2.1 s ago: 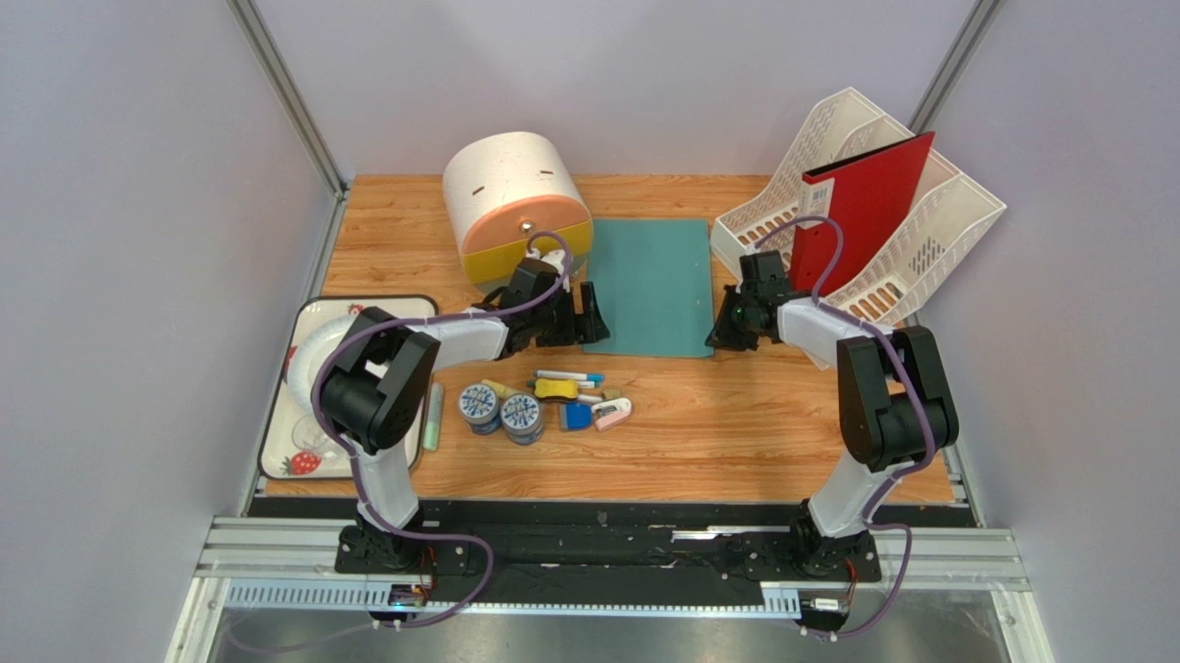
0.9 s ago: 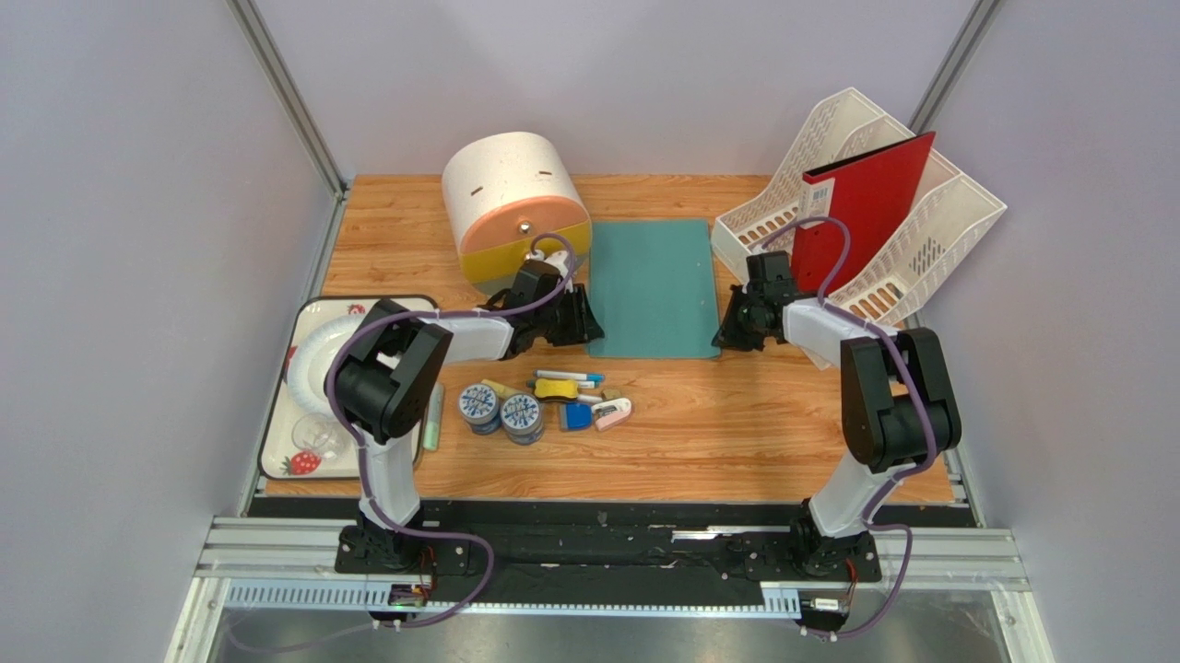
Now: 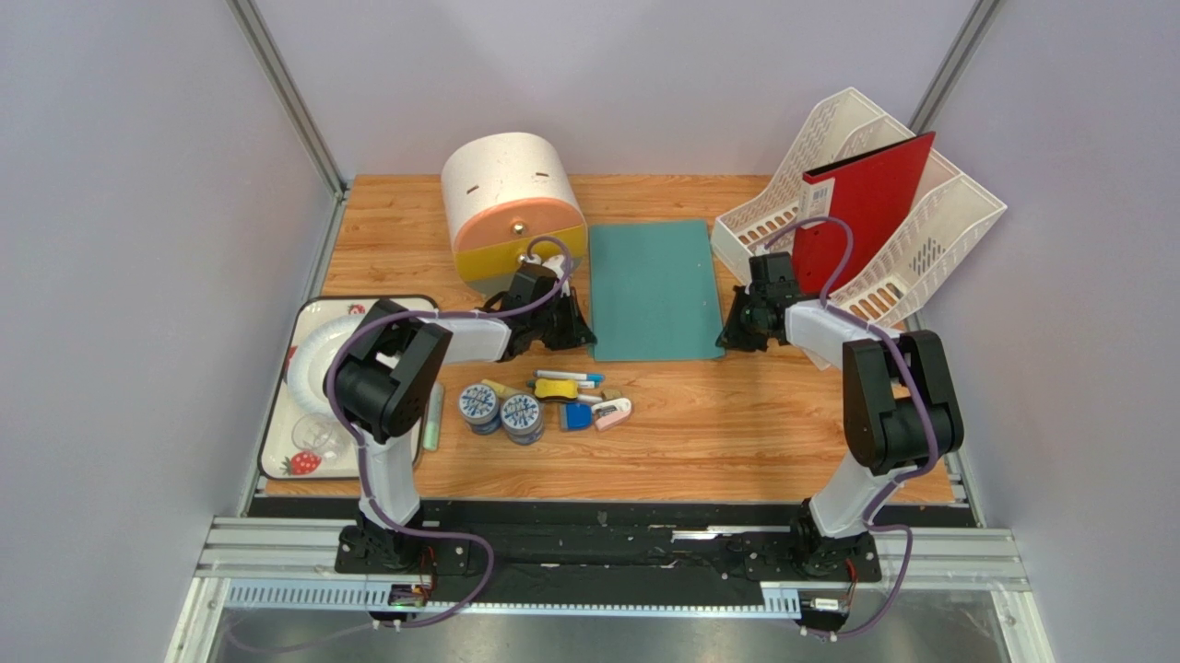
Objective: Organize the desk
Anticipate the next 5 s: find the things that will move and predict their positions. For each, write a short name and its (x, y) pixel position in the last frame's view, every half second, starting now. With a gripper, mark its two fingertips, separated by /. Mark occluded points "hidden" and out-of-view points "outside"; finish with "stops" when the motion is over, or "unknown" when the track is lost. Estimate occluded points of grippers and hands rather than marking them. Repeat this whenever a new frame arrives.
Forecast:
robot's left gripper: (598, 340)/(598, 340) (601, 333)/(601, 333) (602, 336)/(605, 335) (603, 339)/(606, 338) (621, 319)/(621, 319) (630, 316)/(634, 315) (632, 343)/(636, 342) (636, 334)/(636, 334) (639, 323)/(639, 323) (646, 313)/(646, 313) (645, 306)/(645, 306)
robot's right gripper: (718, 344)/(720, 345) (718, 344)/(721, 345) (720, 343)/(722, 344) (721, 343)/(724, 344) (724, 342)/(726, 343) (723, 342)/(725, 343) (714, 344)/(717, 345) (705, 357)/(729, 365) (711, 352)/(739, 364) (710, 347)/(734, 364) (716, 327)/(732, 347)

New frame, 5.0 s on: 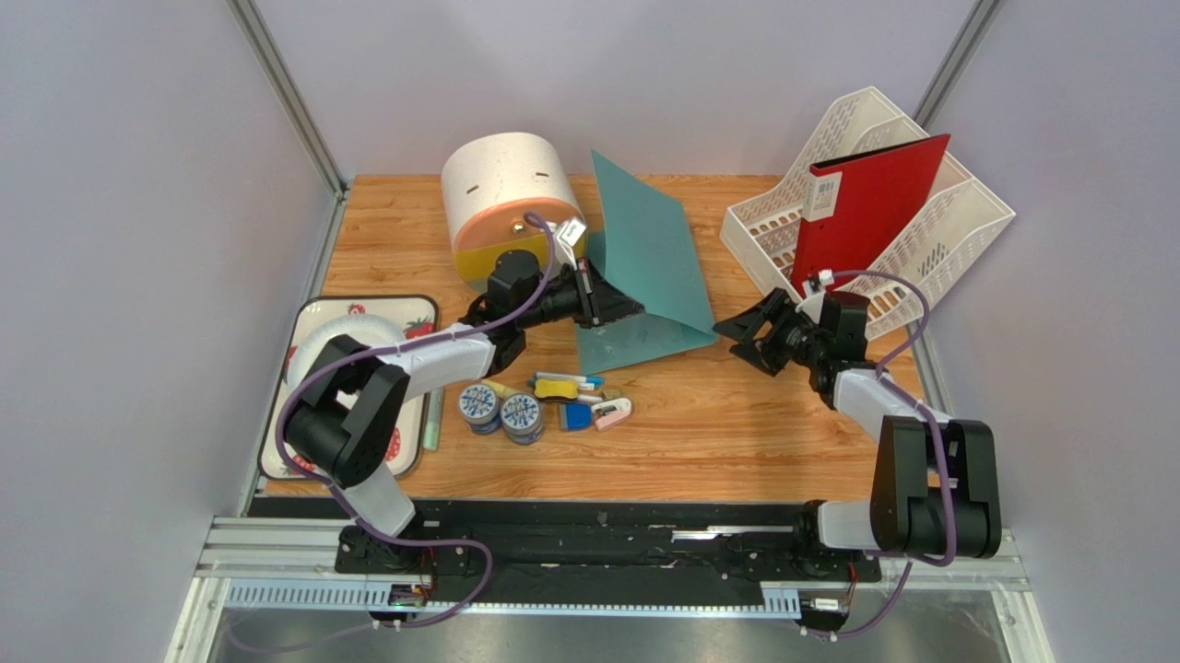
teal folder: (647, 271) (647, 274) (647, 277) (649, 281) (653, 278) (655, 281) (655, 289) (657, 282) (664, 266) (688, 262) (683, 260)
robot's left gripper: (645, 307)/(645, 307) (646, 311)/(646, 311) (648, 314)/(648, 314) (646, 323)/(646, 323) (640, 326)/(640, 326) (622, 351)/(622, 351) (620, 360)/(620, 360) (615, 360)/(630, 356) (598, 328)/(625, 329) (565, 333)/(600, 335) (566, 333)/(598, 336)
robot's right gripper: (715, 325)/(731, 345) (711, 310)/(724, 332) (694, 307)/(704, 330) (689, 313)/(698, 331) (695, 315)/(702, 328) (688, 313)/(697, 328) (670, 324)/(681, 338) (676, 331)/(680, 334) (692, 326)/(696, 328) (710, 327)/(714, 329) (711, 330)/(714, 332)

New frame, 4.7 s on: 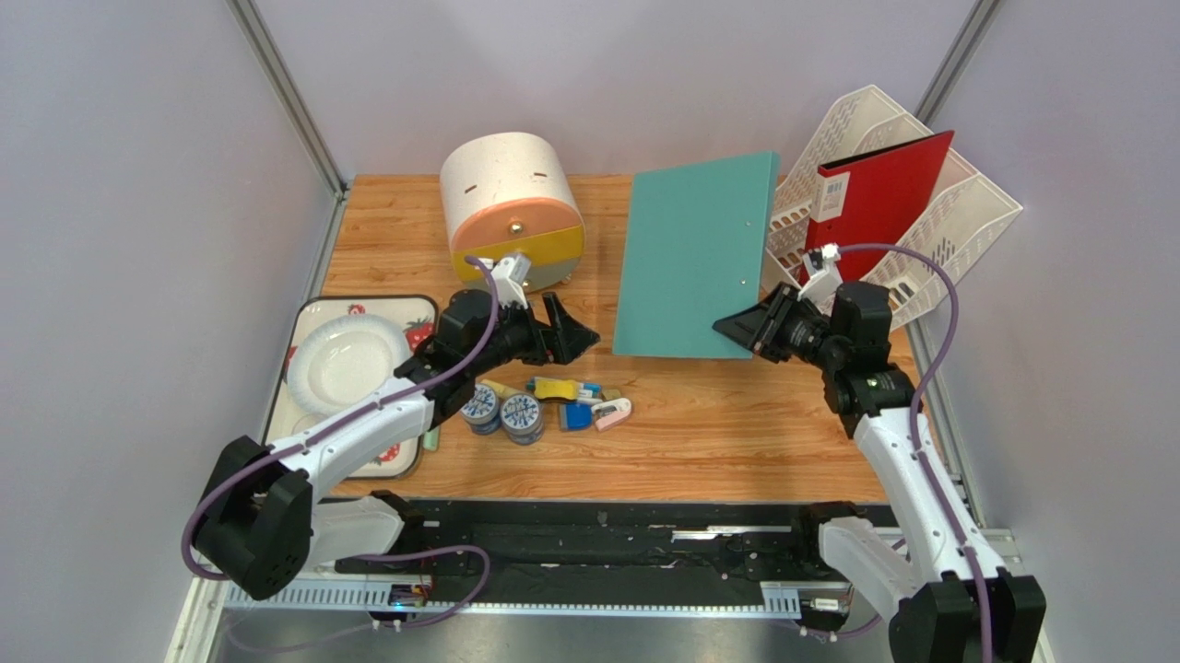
teal folder: (693, 258) (677, 261) (673, 272) (666, 282) (662, 289) (665, 291) (676, 275) (691, 294) (696, 318) (688, 338) (685, 342)
robot's left gripper: (564, 334)/(599, 336) (571, 330)/(600, 335) (586, 325)/(609, 332) (592, 322)/(610, 332) (603, 324)/(607, 328) (612, 327)/(620, 336) (625, 334)/(625, 335) (626, 350)/(626, 350) (628, 364)/(628, 364) (623, 376)/(623, 376) (619, 373)/(620, 375)
robot's right gripper: (715, 324)/(719, 326) (709, 337)/(712, 338) (703, 353)/(705, 354) (703, 357)/(704, 357) (702, 359)/(704, 361) (703, 357)/(708, 360) (704, 354)/(717, 361) (713, 347)/(739, 344) (723, 328)/(754, 318) (732, 321)/(743, 314) (742, 323)/(748, 319)

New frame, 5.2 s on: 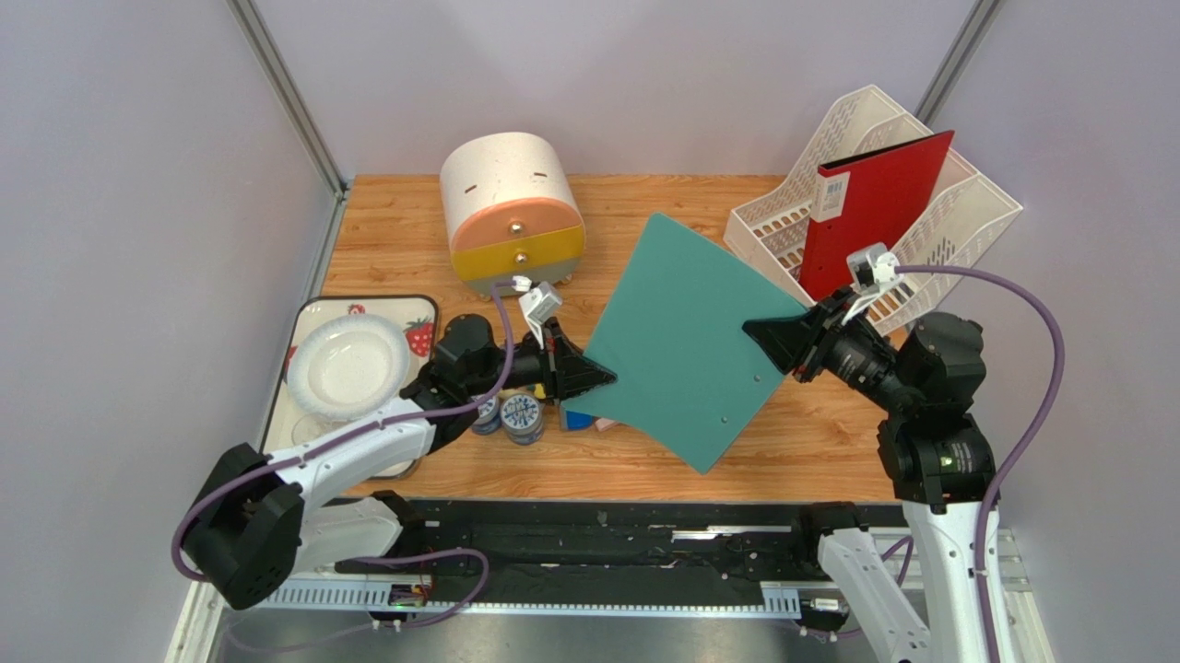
teal folder: (684, 343) (677, 332) (677, 339) (713, 335) (802, 321) (906, 312) (935, 266) (939, 242) (950, 248) (961, 247) (936, 259)
robot's left gripper: (613, 371)/(614, 372) (605, 364)/(605, 364) (606, 369)/(606, 369) (573, 339)/(592, 352) (548, 332)/(573, 347) (551, 342)/(578, 356) stops
robot's right gripper: (746, 322)/(753, 319) (732, 334)/(750, 321) (740, 328)/(741, 327) (764, 330)/(765, 329) (840, 321)/(843, 321) (948, 315)/(951, 316) (965, 268)/(968, 270) (962, 238)/(965, 240) (973, 248)/(975, 250) (987, 252)/(990, 254) (976, 251)/(978, 253)

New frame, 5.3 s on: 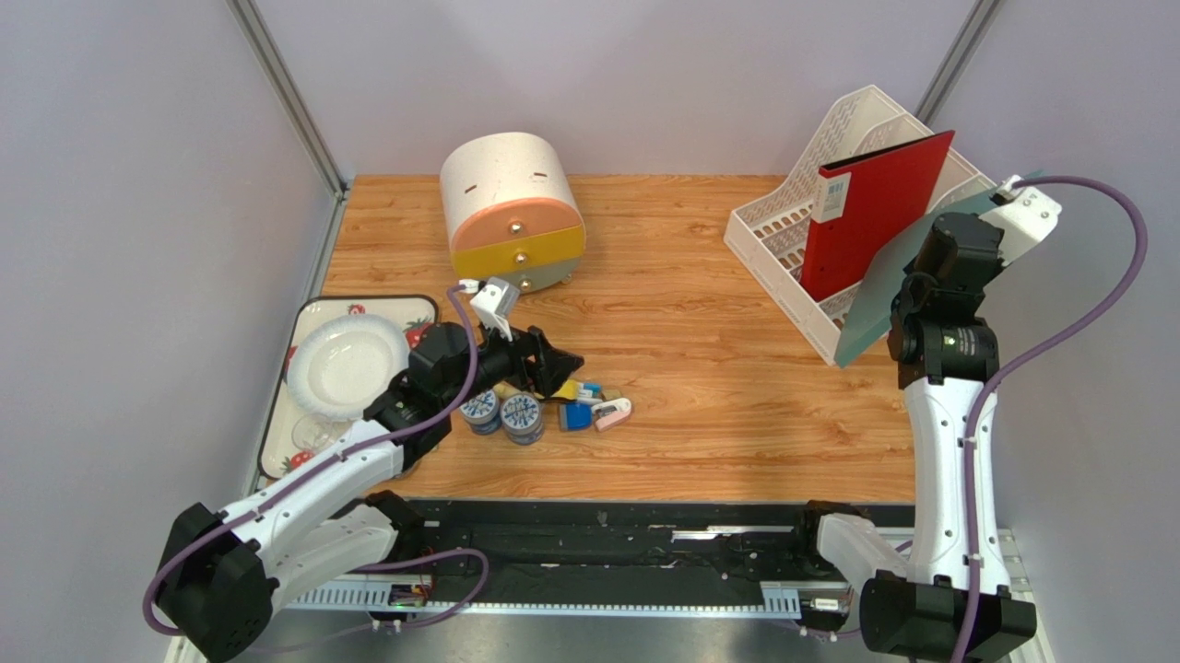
teal folder: (922, 265) (916, 258) (954, 252) (961, 258) (910, 270) (844, 283) (722, 308) (719, 294) (714, 299) (709, 303) (705, 296)
robot's left gripper: (547, 340)/(582, 357) (550, 344)/(585, 360) (553, 342)/(588, 358) (553, 341)/(586, 357) (557, 341)/(590, 357) (563, 330)/(592, 346) (586, 325)/(602, 339) (599, 331)/(612, 339) (613, 328)/(624, 339) (619, 327)/(622, 332) (625, 330)/(625, 330)
robot's right gripper: (957, 256)/(959, 258) (965, 246)/(967, 248) (998, 247)/(1000, 249) (1000, 254)/(1002, 256) (966, 265)/(968, 267) (901, 299)/(903, 300) (798, 300)/(799, 300) (793, 290)/(794, 290) (790, 288)/(791, 288) (785, 291)/(786, 291) (768, 302)/(787, 299)

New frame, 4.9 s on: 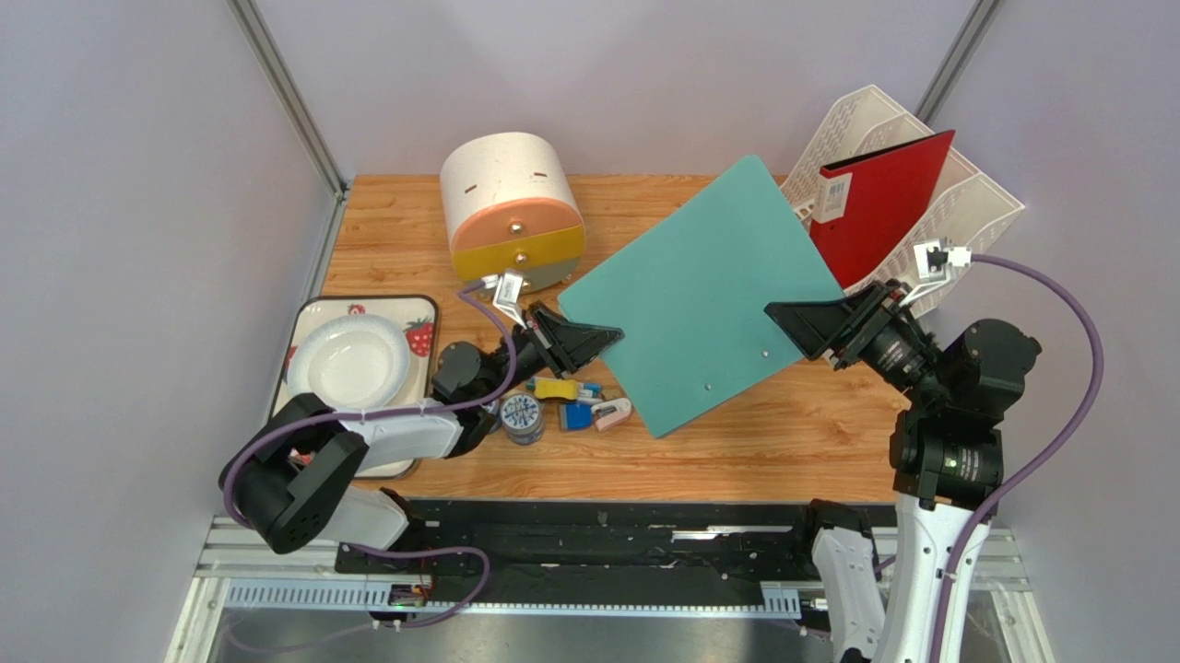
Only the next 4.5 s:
teal folder: (704, 296) (712, 295) (694, 300) (684, 309) (676, 301) (673, 302) (666, 302) (669, 302) (750, 348) (763, 399)
robot's left gripper: (622, 331)/(622, 331) (630, 326)/(630, 326) (606, 329)/(606, 329) (603, 335)/(603, 335) (593, 331)/(593, 331) (589, 337)/(589, 337) (578, 337)/(578, 337) (572, 335)/(577, 341) (547, 324)/(574, 344) (552, 328)/(579, 347)
robot's right gripper: (769, 302)/(786, 300) (771, 299)/(793, 292) (766, 311)/(783, 302) (760, 312)/(769, 305) (763, 309)/(767, 307) (760, 315)/(769, 312) (760, 318)/(763, 316) (762, 318)/(766, 316) (815, 291)/(821, 291) (818, 315)/(821, 316)

